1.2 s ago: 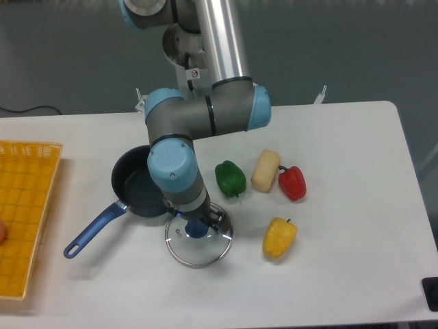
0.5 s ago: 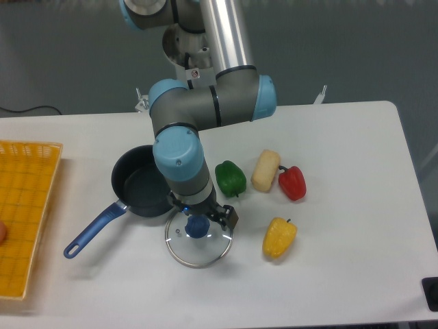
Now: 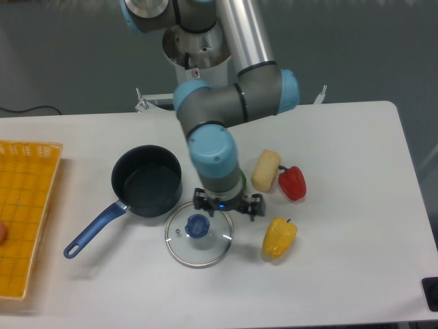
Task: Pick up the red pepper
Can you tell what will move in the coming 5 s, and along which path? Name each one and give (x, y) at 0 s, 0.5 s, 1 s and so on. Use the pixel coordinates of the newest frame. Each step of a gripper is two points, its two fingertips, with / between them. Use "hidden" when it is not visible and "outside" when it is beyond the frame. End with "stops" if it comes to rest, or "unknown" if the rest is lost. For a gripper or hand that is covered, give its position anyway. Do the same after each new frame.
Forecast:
red pepper: (292, 183) (292, 183) (292, 183) (292, 183) (292, 183) (292, 183) (293, 183) (294, 183) (287, 187) (275, 192) (258, 198)
gripper: (253, 215)/(216, 212) (283, 198)/(247, 204) (298, 192)/(263, 200) (306, 185)/(272, 195) (312, 181)/(279, 191) (310, 183)/(278, 192) (313, 180)/(282, 190) (309, 182)/(286, 189) (303, 187)/(289, 191) (296, 191)/(281, 193) (266, 201)/(250, 198)

